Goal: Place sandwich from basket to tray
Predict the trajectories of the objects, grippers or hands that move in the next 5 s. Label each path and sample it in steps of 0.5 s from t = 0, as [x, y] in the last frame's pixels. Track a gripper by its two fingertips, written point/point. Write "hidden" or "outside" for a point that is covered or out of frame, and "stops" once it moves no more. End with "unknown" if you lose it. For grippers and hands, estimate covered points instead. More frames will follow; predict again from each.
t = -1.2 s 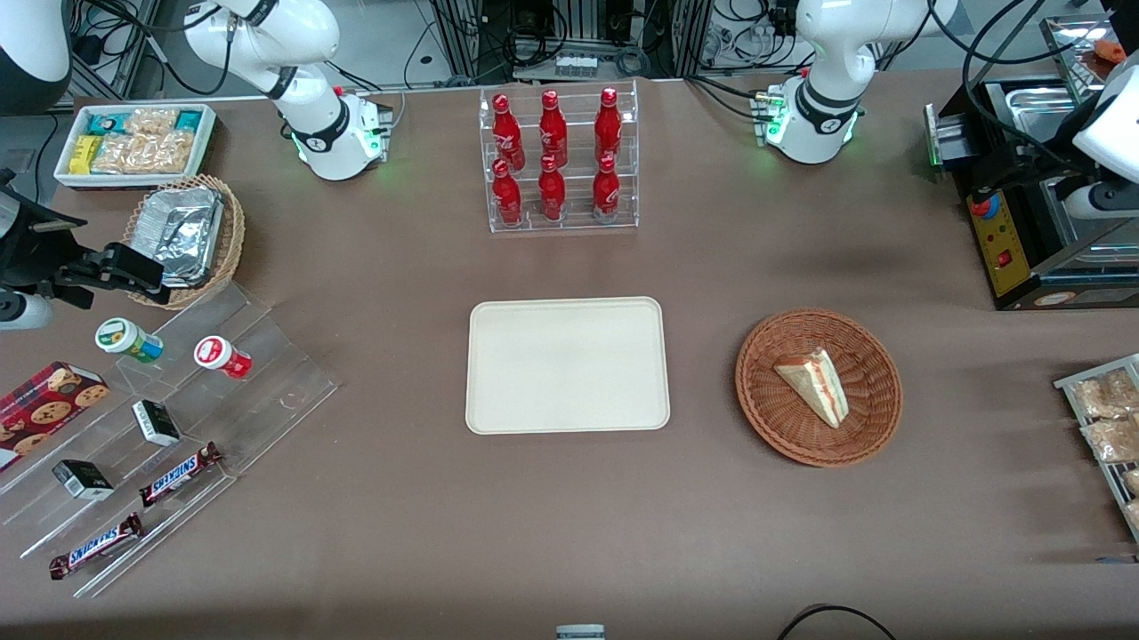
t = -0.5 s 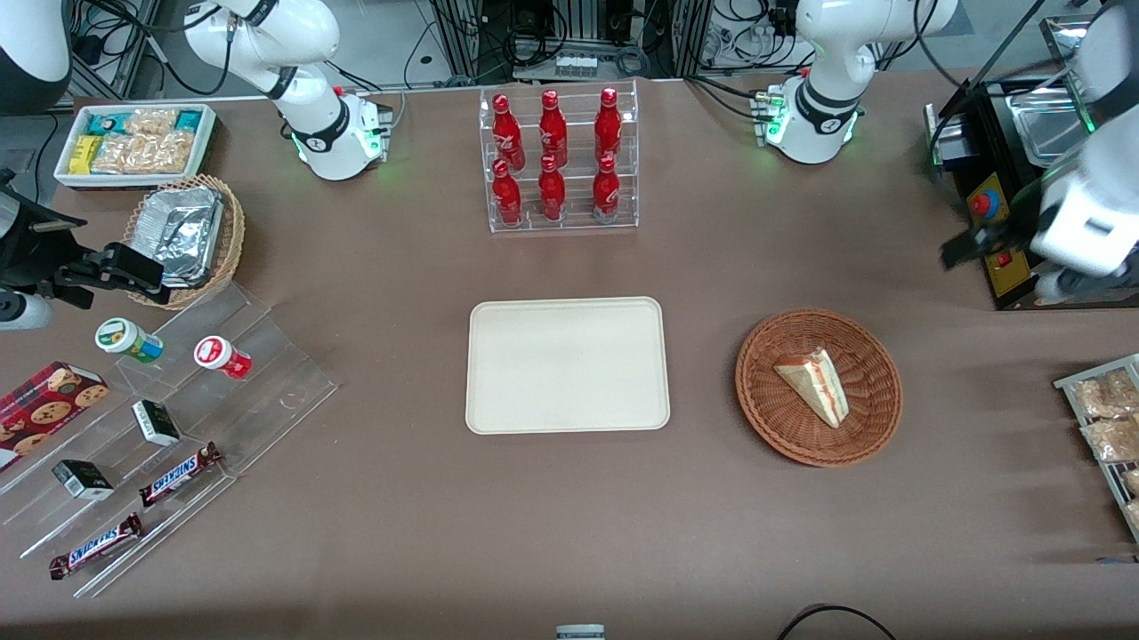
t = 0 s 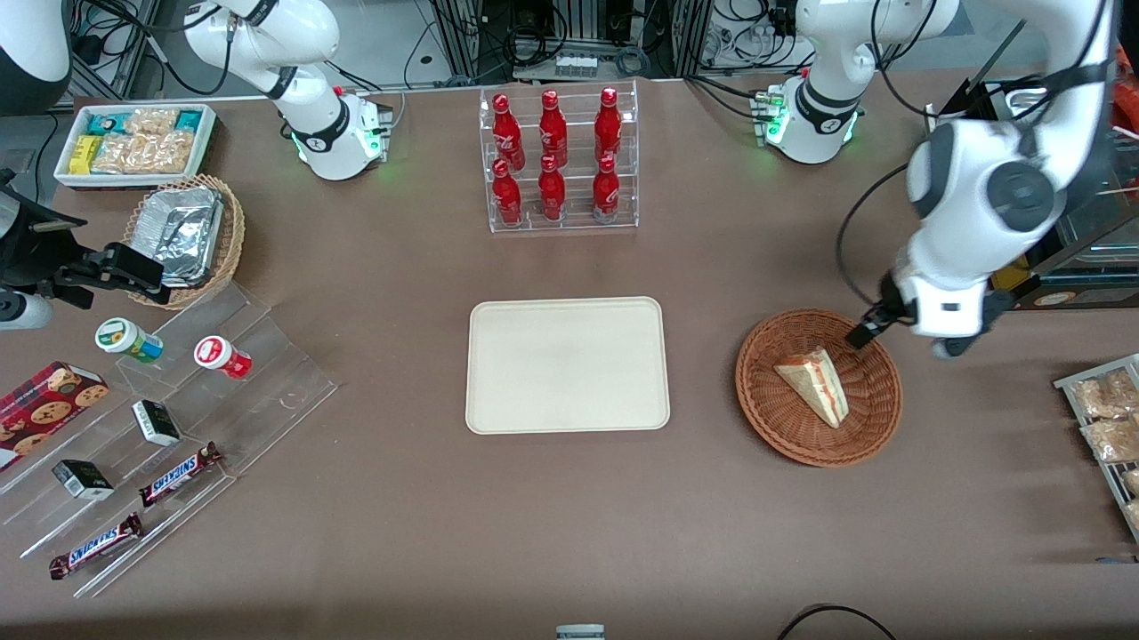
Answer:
triangular sandwich: [813, 386] [814, 388] [815, 391] [815, 391] [822, 380] [740, 337] [615, 331] [569, 344] [569, 357] [569, 358] [568, 348]
gripper: [854, 342]/[890, 307] [808, 365]/[839, 331] [801, 374]/[832, 341] [804, 378]/[823, 359] [822, 359]/[829, 353] [737, 296]/[745, 293] [594, 284]/[602, 284] [563, 314]/[570, 313] [563, 325]/[573, 324] [551, 313]/[595, 303] [648, 252]/[707, 225]

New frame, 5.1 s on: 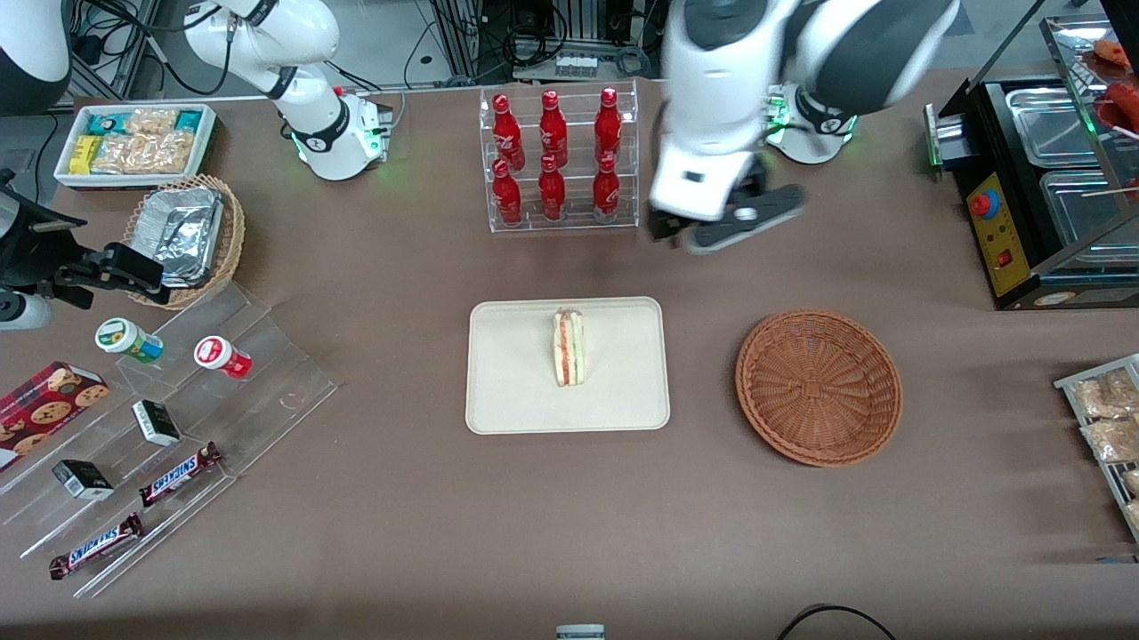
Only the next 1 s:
gripper: [676, 244]/[736, 217] [849, 243]/[920, 223] [962, 238]/[1037, 227]

